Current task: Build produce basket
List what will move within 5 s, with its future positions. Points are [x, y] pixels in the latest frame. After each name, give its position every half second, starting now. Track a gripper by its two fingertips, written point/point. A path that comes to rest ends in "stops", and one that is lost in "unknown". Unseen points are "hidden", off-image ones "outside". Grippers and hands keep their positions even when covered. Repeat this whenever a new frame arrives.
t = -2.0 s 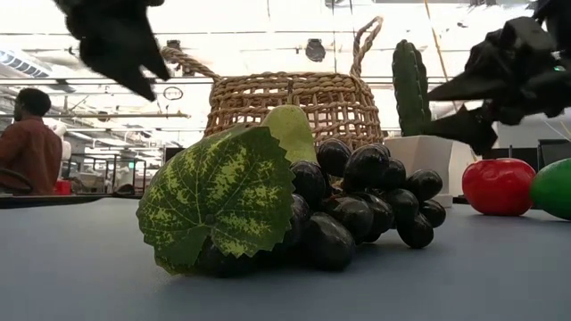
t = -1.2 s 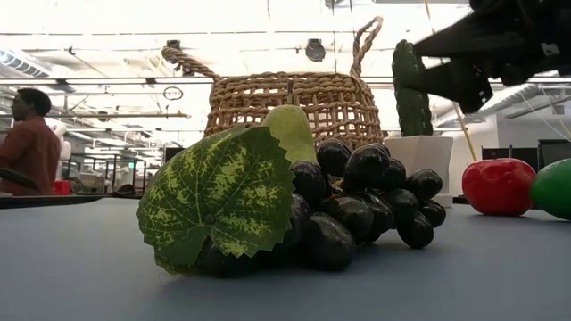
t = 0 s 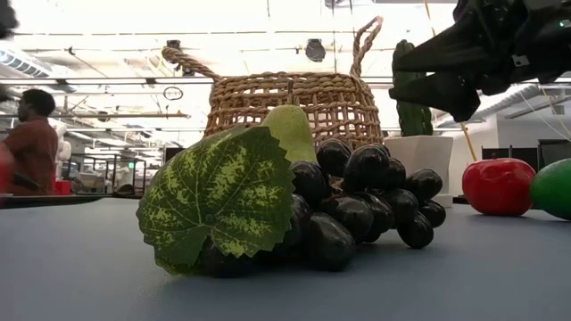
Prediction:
red apple: [1, 169] [51, 170] [168, 67] [218, 38] [240, 67] [263, 96] [281, 72] hidden hidden hidden hidden
robot's left gripper: outside [66, 167]/[33, 166] [180, 56]/[174, 36] [216, 42]/[224, 28] [255, 62]/[266, 51] [269, 107]/[288, 103] [267, 81]/[284, 71] [248, 69]/[263, 55] outside outside outside
robot's right gripper: [396, 68]/[392, 94] [395, 69]/[392, 96] [396, 98]/[396, 120] [395, 98]/[396, 120] [394, 90]/[394, 114] [396, 91]/[396, 115] [395, 88]/[395, 113] [393, 81]/[393, 109] [394, 84]/[394, 109] [394, 80]/[393, 105] [393, 79]/[392, 103]

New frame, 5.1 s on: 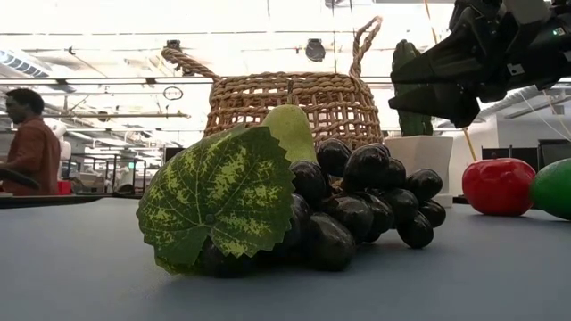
green pear: [284, 156] [284, 156] [284, 156] [284, 156] [284, 156] [284, 156] [291, 153] [293, 131] [282, 72] [277, 99] [274, 151]
robot's left gripper: outside [97, 128]/[41, 100] outside [272, 55]/[289, 43] [273, 75]/[295, 67] [285, 51]/[266, 27] [293, 142]/[272, 136] [301, 142]/[293, 137] outside [258, 76]/[272, 72] [279, 2]/outside
robot's right gripper: [393, 79]/[392, 103] [383, 86]/[385, 107] [390, 80]/[389, 106] [404, 83]/[400, 109] [404, 93]/[402, 116] [405, 96]/[402, 119] [404, 91]/[401, 116] [404, 91]/[401, 115] [404, 90]/[401, 115] [403, 89]/[401, 114] [406, 100]/[404, 122]

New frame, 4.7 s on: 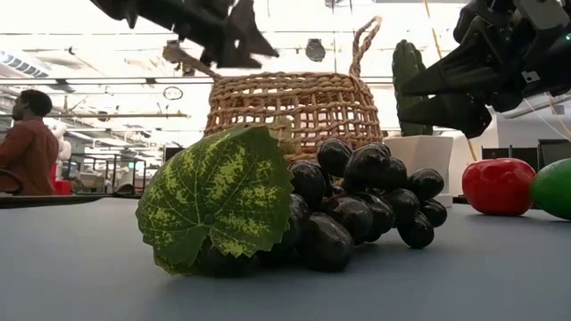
green pear: [277, 137] [271, 160] [271, 160] [271, 160] [271, 160] [271, 160] [271, 161] [271, 162] [271, 164] [272, 164] [279, 163]
dark grapes with leaf: [291, 203] [291, 203] [291, 203] [291, 210] [319, 205] [317, 119] [293, 22] [284, 81] [276, 140] [273, 164] [278, 165]
woven basket: [291, 139] [291, 139] [291, 139] [291, 139] [291, 139] [291, 139] [291, 139] [291, 139] [291, 139] [293, 139] [304, 138]
robot's left gripper: [264, 66]/[281, 57] outside [292, 123]/[277, 84] [266, 262]/[253, 244] [271, 251]/[269, 250] [265, 77]/[262, 71] outside outside [269, 74]/[278, 73] [321, 32]/[325, 18] [441, 66]/[459, 63]
robot's right gripper: [404, 91]/[401, 115] [404, 108]/[403, 128] [397, 119]/[401, 138] [398, 120]/[402, 140] [397, 103]/[399, 127] outside/[409, 24] outside outside outside outside outside

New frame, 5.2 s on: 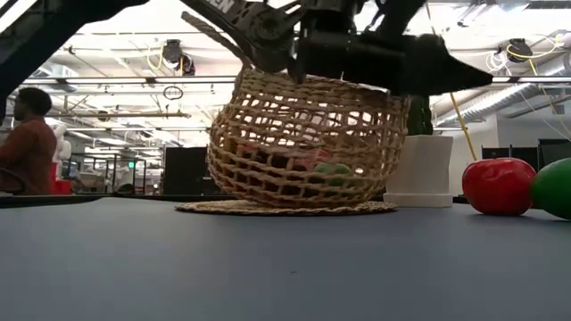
pinkish red fruit: [247, 166] [232, 172] [228, 173] [232, 172] stops
green pear: [281, 163] [267, 167] stops
red tomato: [500, 186] [500, 186] [500, 186] [500, 186] [500, 186] [509, 186] [504, 184] [503, 183] [519, 179] [541, 175] [562, 171]
woven basket: [308, 138] [287, 138] [282, 137] [286, 138] stops
robot's left gripper: [467, 80]/[490, 83] [393, 79]/[409, 93] outside [495, 75]/[533, 70] [489, 132]/[527, 140] [496, 156]/[529, 155] [481, 174]/[517, 171] [485, 179]/[508, 181] [505, 111]/[531, 110] [477, 112]/[497, 111] [517, 128]/[531, 132]

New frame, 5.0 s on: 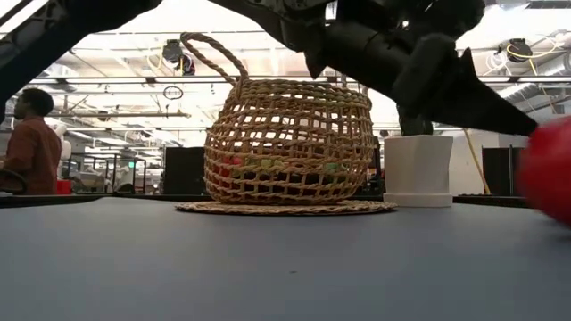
red tomato: [562, 171] [567, 168] [527, 174] [475, 182] [442, 184] [394, 123] [332, 49] [304, 94] [276, 139] [270, 148] [270, 148]
robot's left gripper: [517, 128]/[531, 132] [510, 97]/[512, 89] outside [524, 147]/[552, 158] [454, 195]/[486, 201] [429, 108]/[453, 103] [341, 39]/[357, 40] [294, 88]/[312, 95] [309, 64]/[332, 68] [452, 59]/[513, 27] [546, 104]/outside

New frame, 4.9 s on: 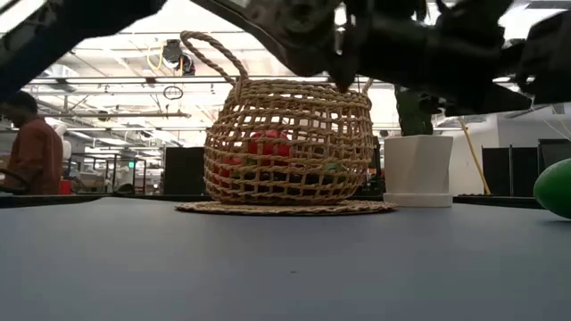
green avocado: [565, 188] [565, 188] [565, 188] [565, 188] hidden [491, 85] [389, 26] [307, 125] [292, 145] stops
robot's left gripper: [531, 101]/outside [541, 129]/outside [569, 120]/outside outside outside [535, 66]/[560, 72] [398, 13]/[410, 14] [301, 74]/[313, 73] [319, 87]/[338, 76] [498, 11]/outside outside

